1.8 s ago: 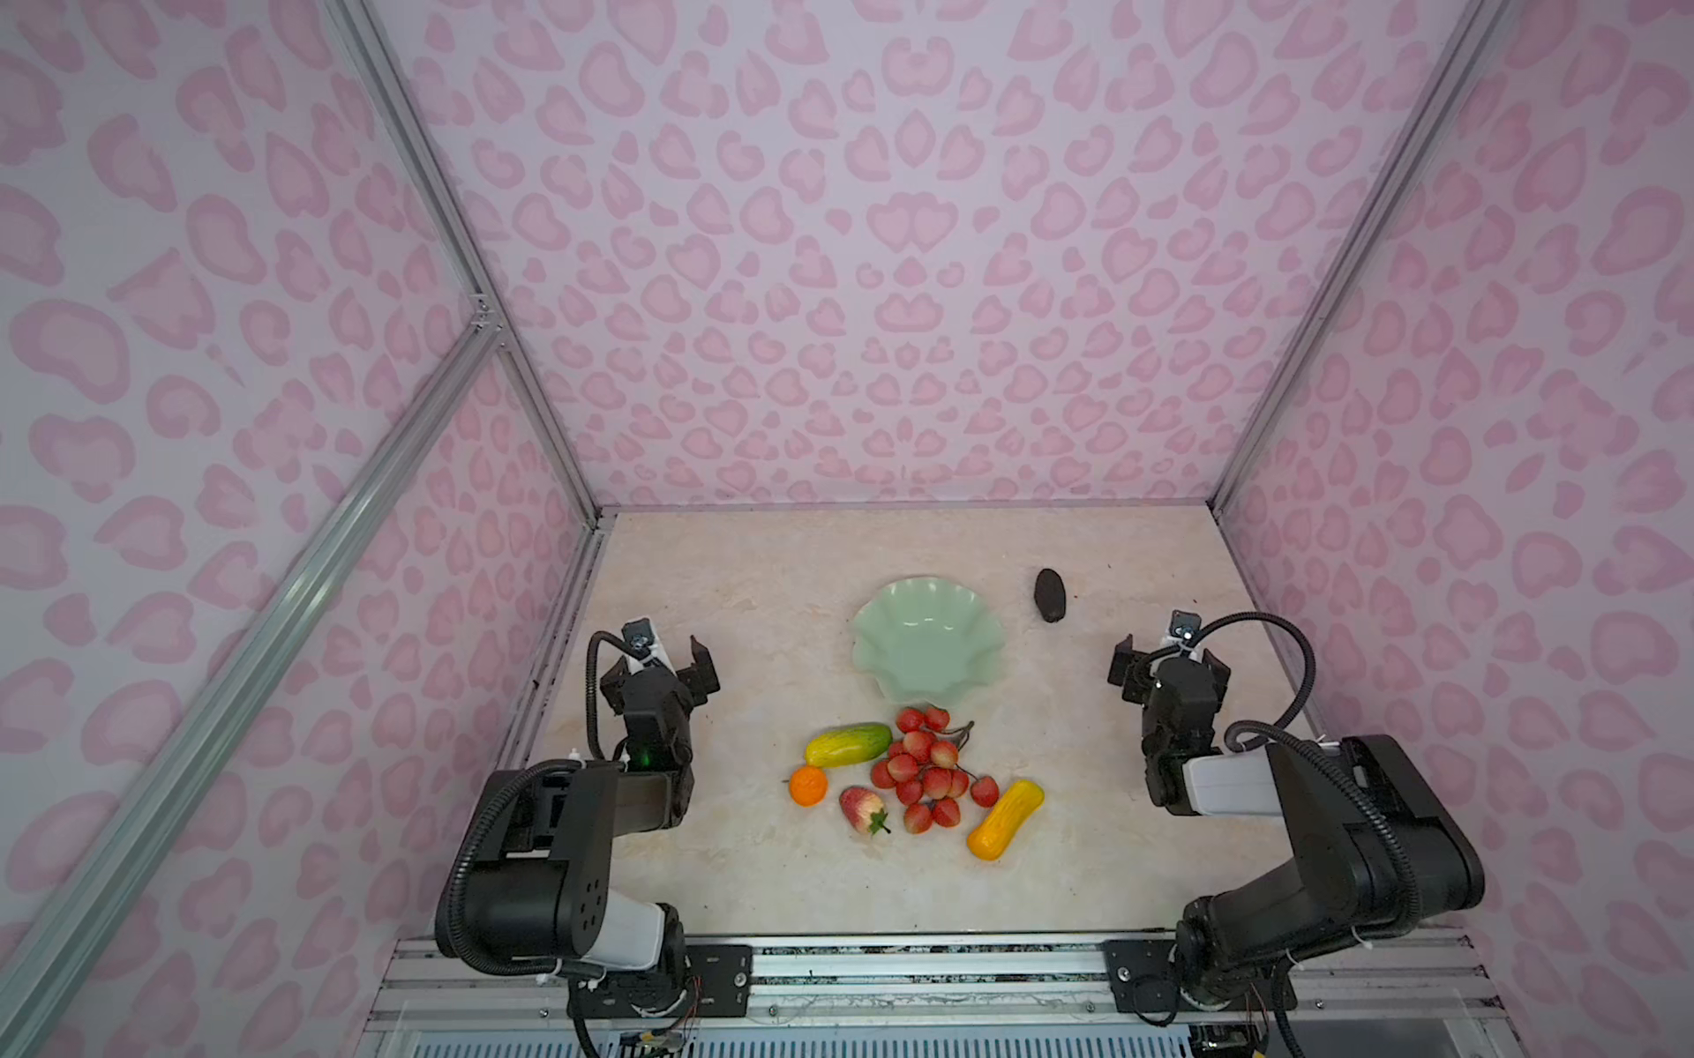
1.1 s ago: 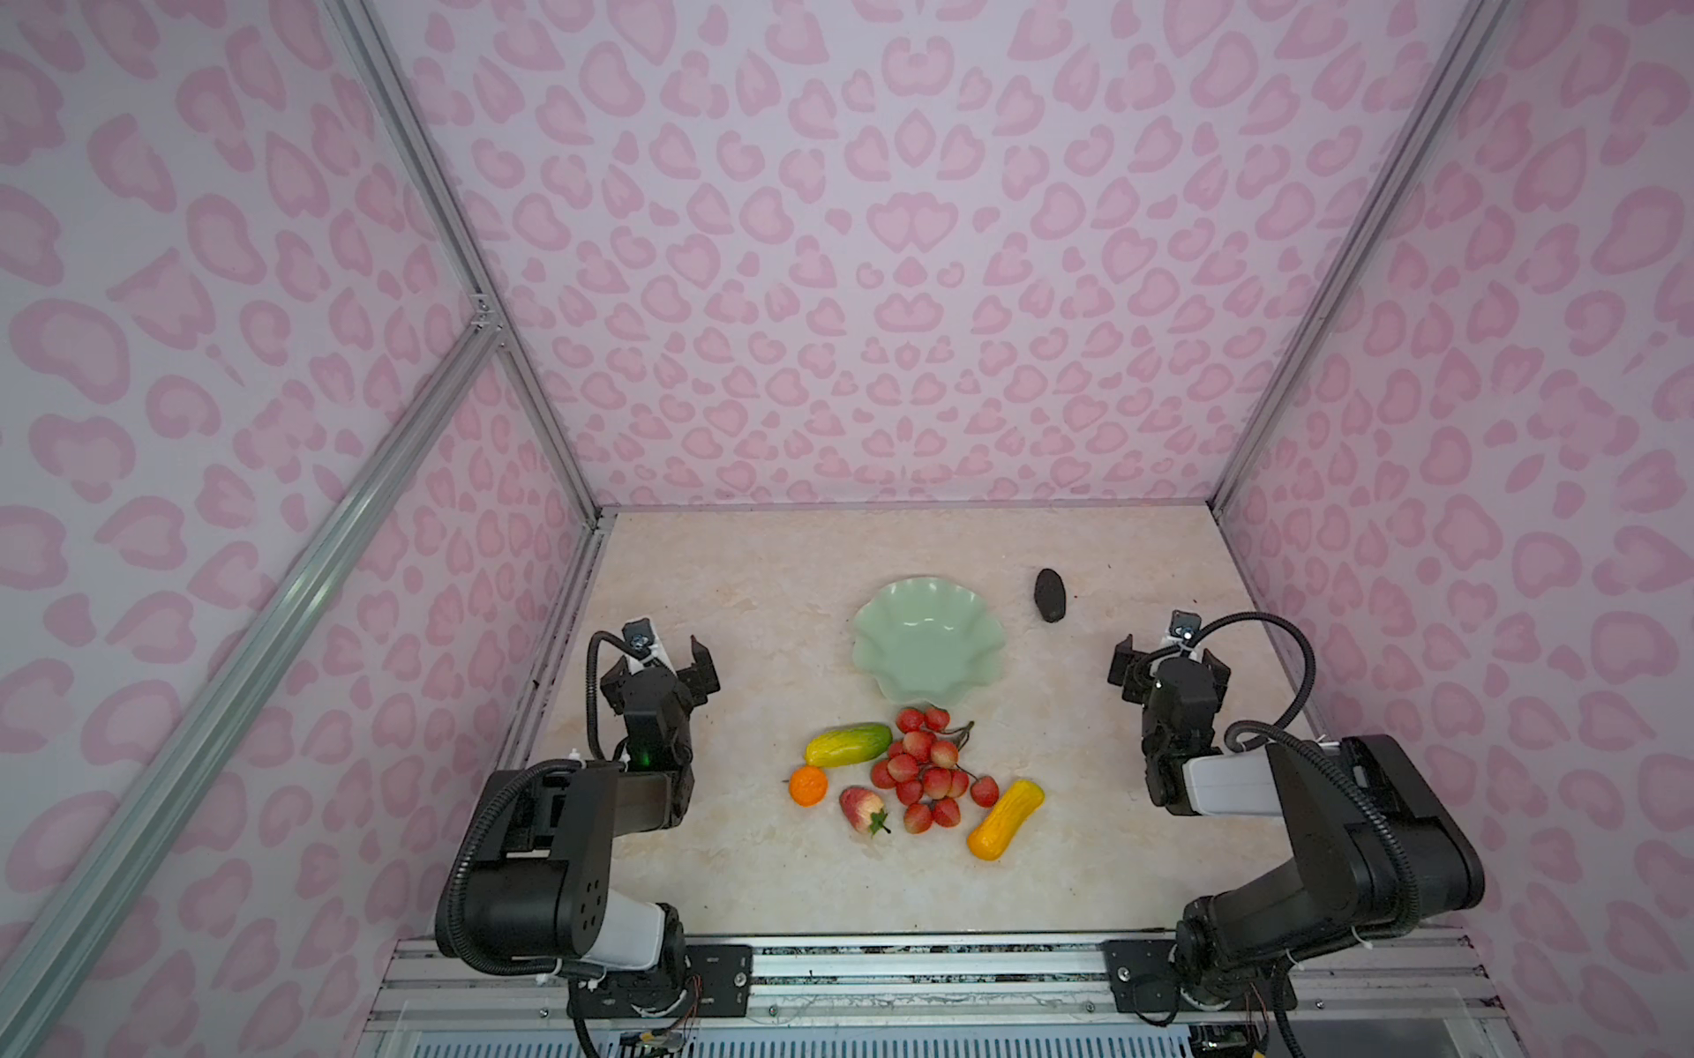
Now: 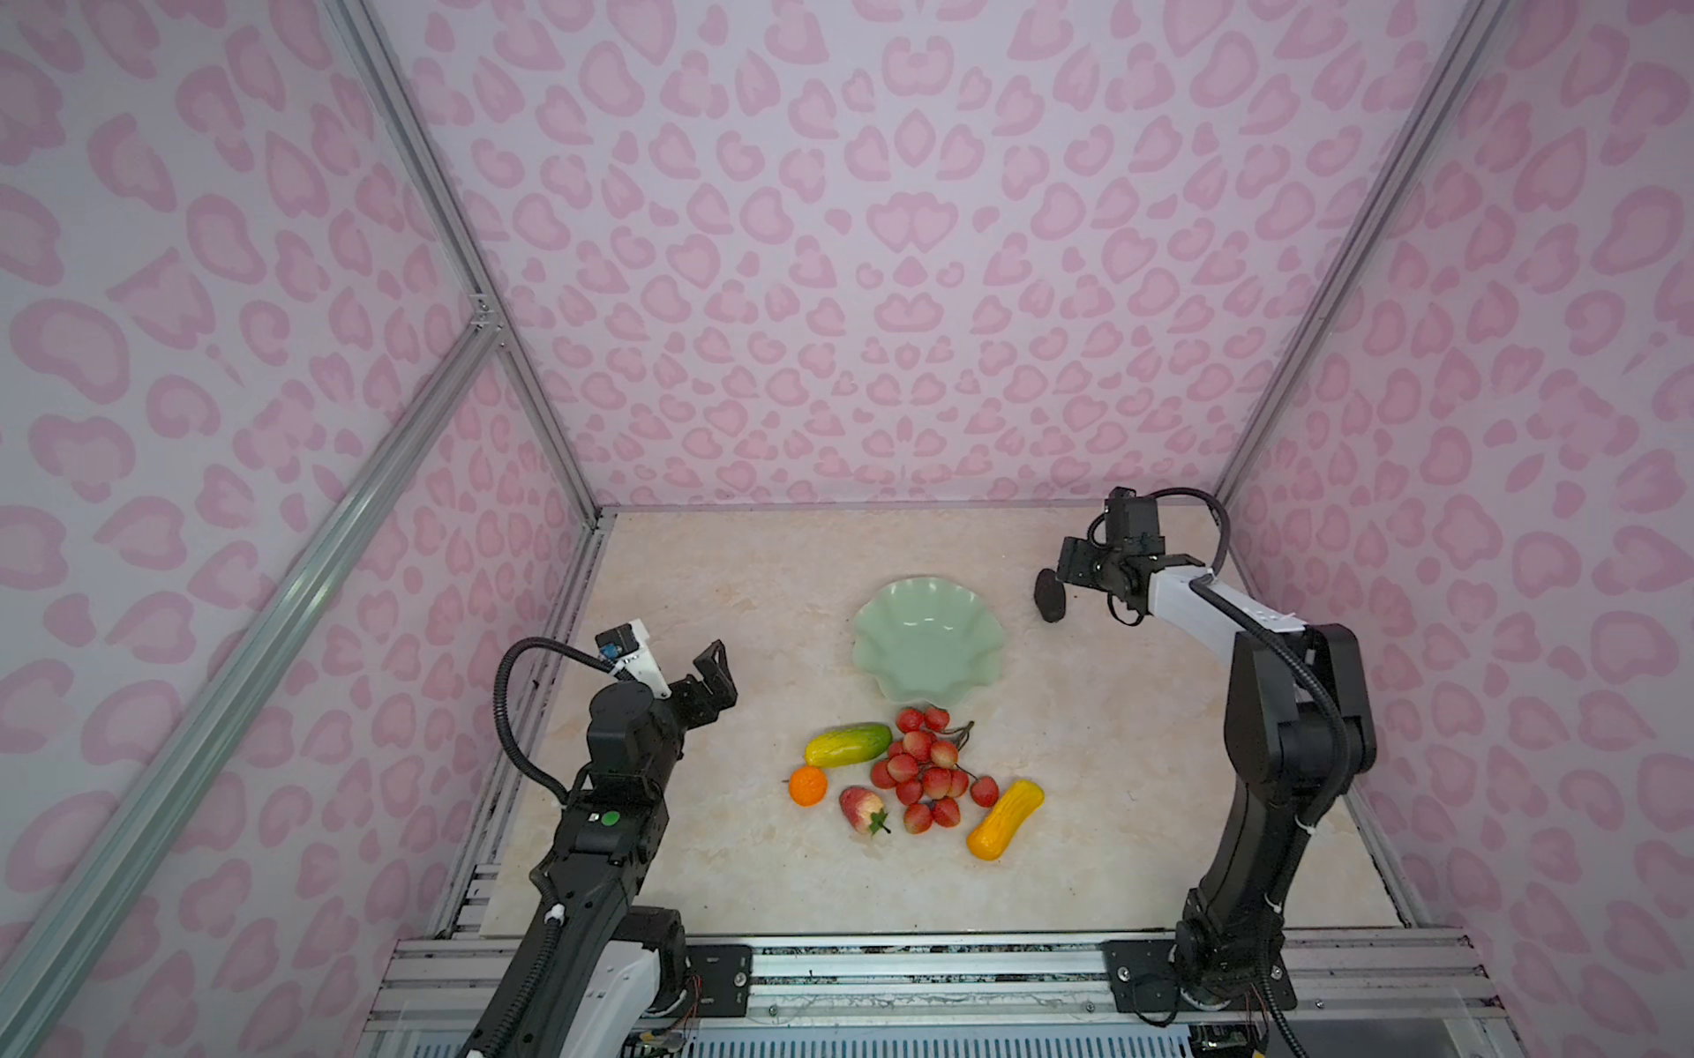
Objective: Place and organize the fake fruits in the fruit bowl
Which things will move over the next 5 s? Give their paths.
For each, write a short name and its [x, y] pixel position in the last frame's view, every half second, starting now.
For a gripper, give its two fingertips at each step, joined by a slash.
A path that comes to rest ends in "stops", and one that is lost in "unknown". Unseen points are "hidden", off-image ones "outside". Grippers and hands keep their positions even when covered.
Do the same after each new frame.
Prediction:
dark avocado: [1051, 595] [1029, 592] [1008, 588] [956, 628] [933, 655] stops
small orange: [807, 783] [807, 783] [807, 783] [807, 783] [807, 783] [807, 783] hidden hidden hidden hidden [881, 680]
robot's left gripper: [658, 665]/[720, 645] [670, 689]/[728, 670] [676, 700]/[733, 680] [696, 713]/[746, 695] [736, 752]/[783, 736] [768, 781]/[818, 771] [790, 785]/[824, 782] [804, 717]/[833, 719] [782, 779]/[836, 781] [804, 778]/[831, 778] [873, 671]/[899, 677]
robot's right gripper: [1063, 559]/[1113, 569] [1026, 587]/[1064, 592] [1020, 568]/[1040, 568] [920, 631]/[939, 626] [910, 656]/[938, 649] [930, 592]/[983, 585] [966, 591]/[1017, 593] [996, 595]/[1047, 600] [1012, 623]/[1064, 627] stops

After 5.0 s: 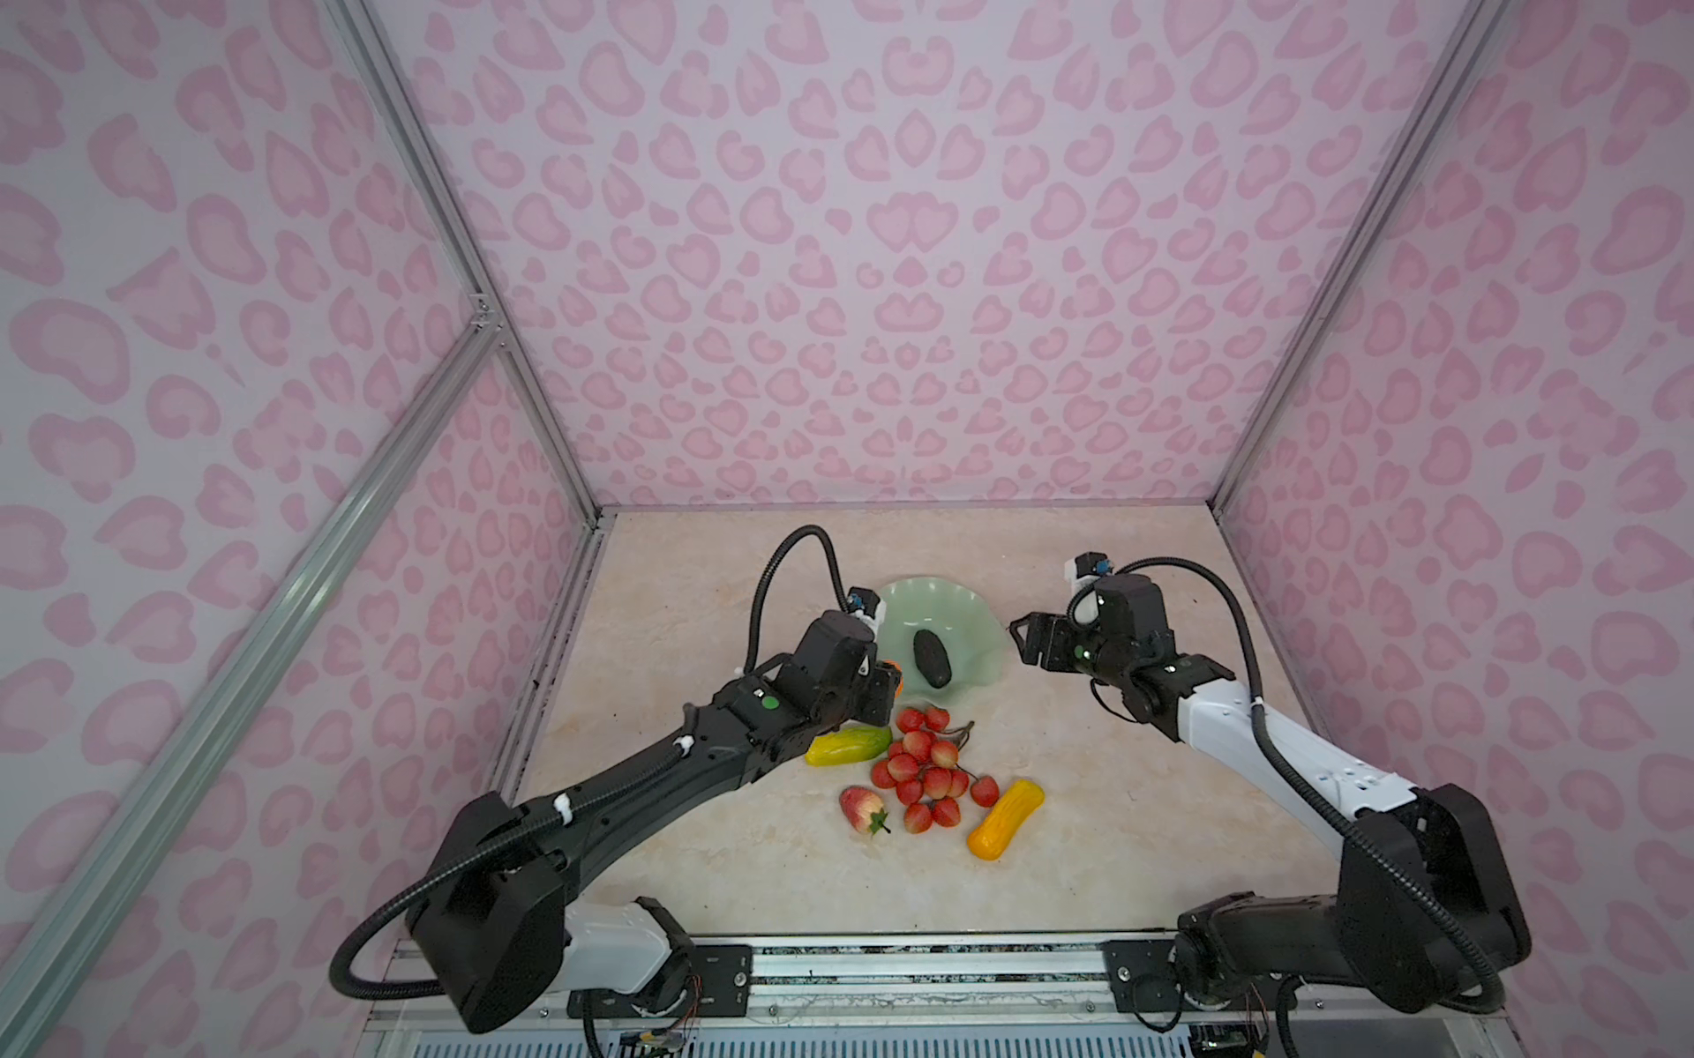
long yellow-orange squash: [1006, 817] [1006, 817] [1006, 817] [1006, 815] [1010, 713] [986, 660] [957, 637] stops
green-yellow mango: [847, 743] [847, 743] [847, 743] [845, 743] [848, 743] [851, 743] [852, 743] [851, 743] [845, 712] [868, 646] [893, 616]
robot's left gripper: [873, 670]/[899, 677] [898, 637]/[921, 642] [892, 608]/[938, 614] [801, 622]/[856, 624] [750, 705]/[808, 703] [772, 730]/[826, 729] [796, 734]/[847, 736] [830, 735]/[876, 738] [827, 739]/[855, 741] [855, 627]/[883, 635] [886, 613]/[911, 621]
robot's right gripper: [1012, 627]/[1060, 632] [1020, 743]/[1070, 743] [1001, 806]/[1049, 812] [991, 796]/[1018, 803] [1002, 696]/[1016, 696] [948, 613]/[962, 610] [939, 613]/[963, 610] [966, 597]/[1016, 593] [999, 610]/[1049, 611] [1010, 616]/[1063, 617] [1044, 647]/[1108, 651]

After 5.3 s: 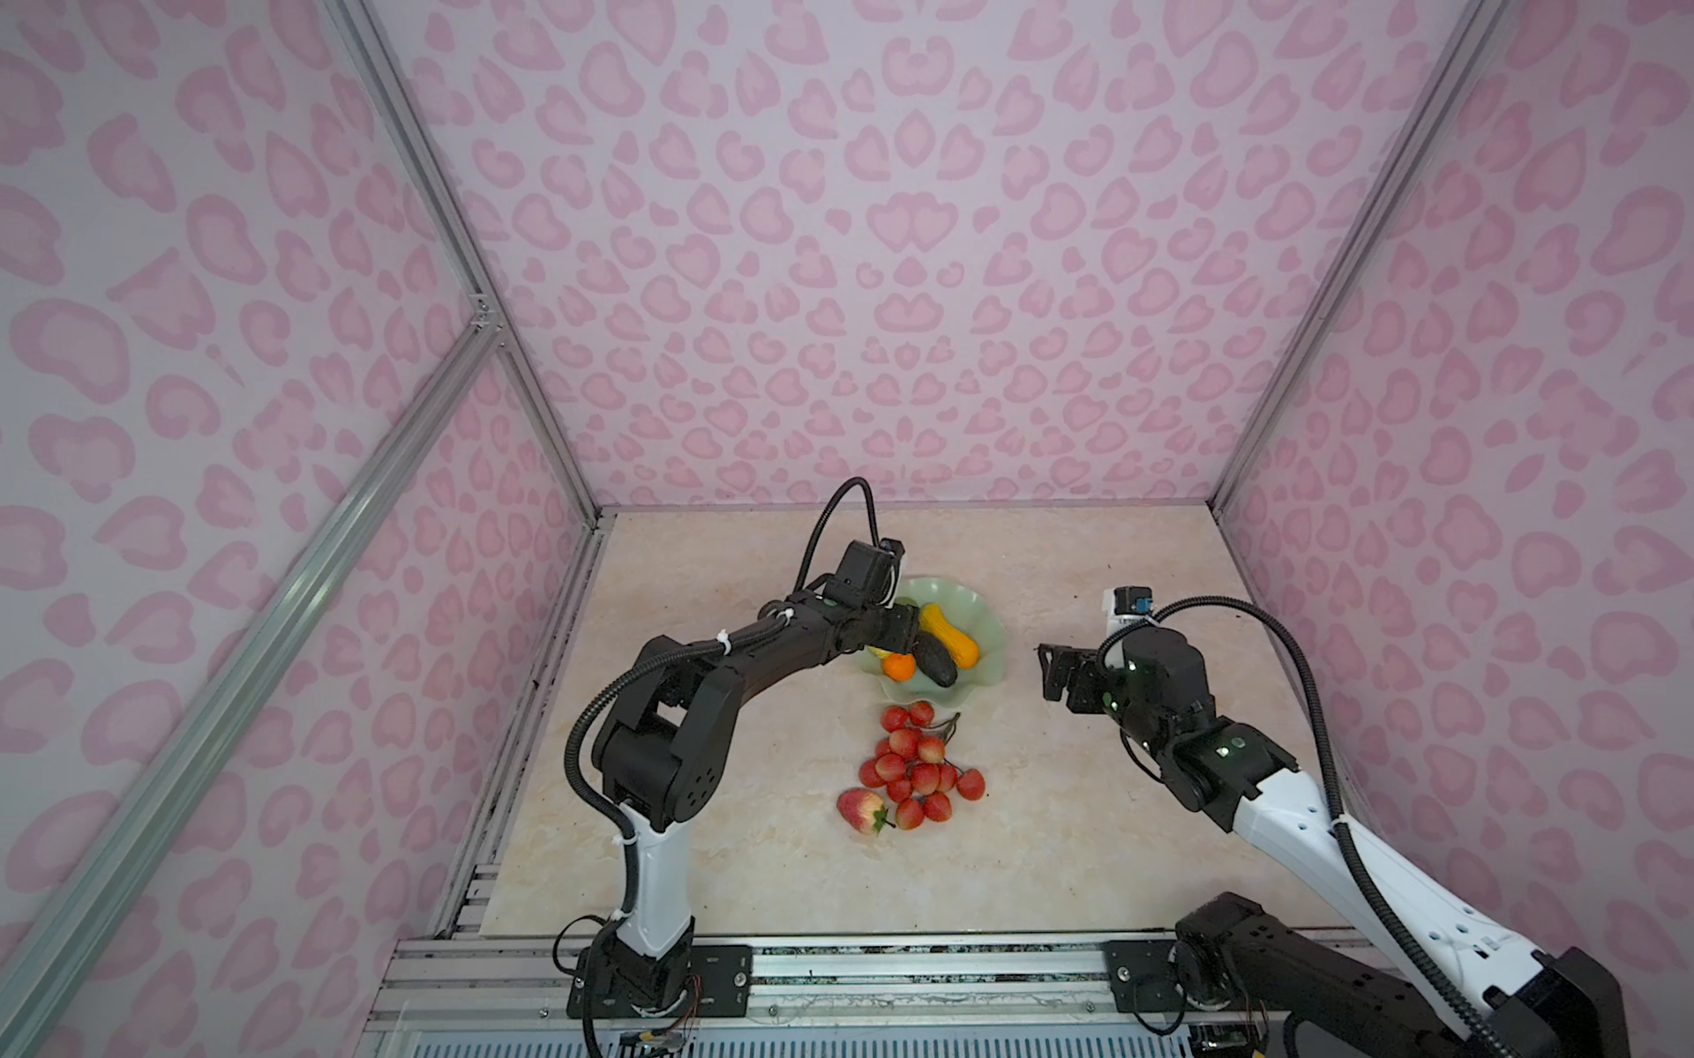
red-pink peach: [863, 809] [863, 809] [863, 809] [862, 810] [855, 796] [885, 713] [921, 667] stops
robot's left gripper: [880, 615]/[919, 626] [828, 555]/[881, 567] [691, 695]/[758, 676] [669, 720]/[734, 692] [668, 722]/[732, 694] [671, 721]/[736, 694] stops
robot's right gripper: [1042, 648]/[1107, 652] [985, 666]/[1041, 655] [862, 783]/[899, 751] [849, 820]/[880, 791] [847, 810]/[854, 803] [914, 660]/[926, 655] [910, 666]/[940, 654] [961, 713]/[988, 713] [956, 733]/[976, 743] [938, 725]/[954, 737] [937, 728]/[938, 729]

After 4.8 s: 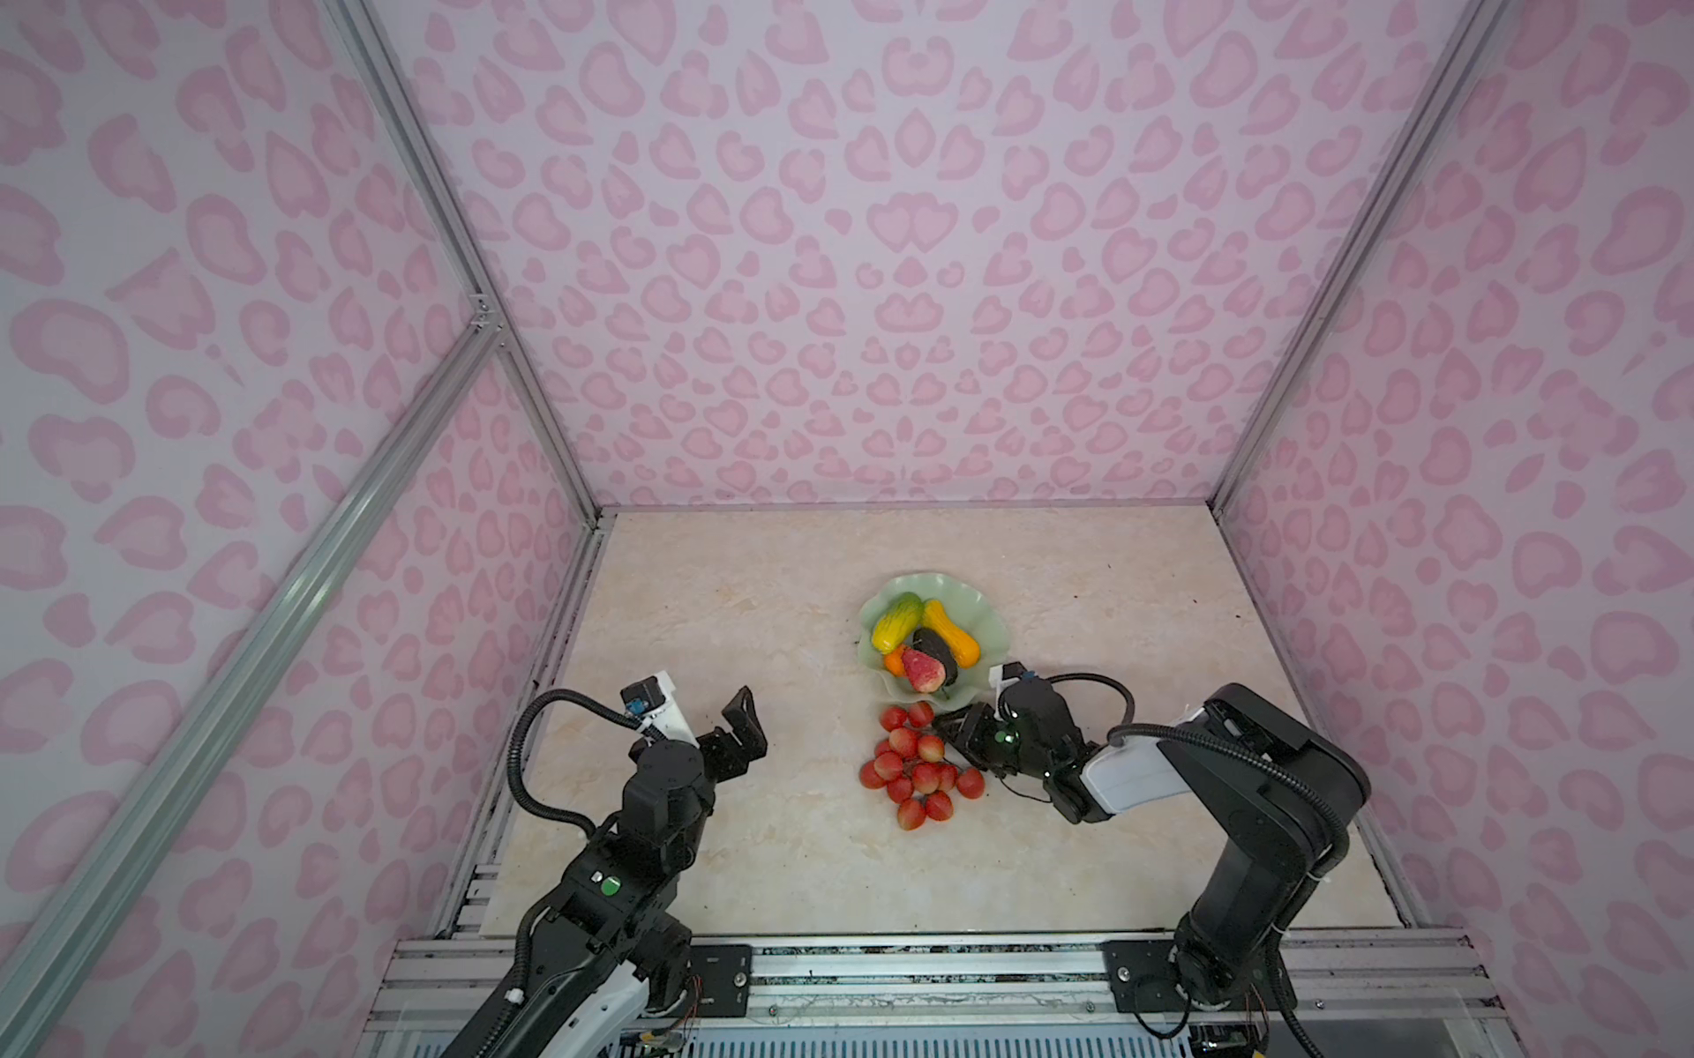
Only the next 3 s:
bunch of red lychees: [916, 764] [926, 788] [958, 755] [964, 666] [952, 649] stops
robot's left gripper: [682, 714]/[747, 691] [678, 717]/[744, 693] [678, 717]/[745, 694] [684, 712]/[750, 690] [697, 703]/[764, 691] [679, 697]/[753, 686] [623, 707]/[693, 687]
robot's right gripper: [934, 723]/[943, 731] [932, 729]/[935, 730] [955, 713]/[958, 713] [970, 593]/[974, 593] [930, 599]/[936, 598] [942, 574]/[997, 566] [1085, 658]/[1157, 656]

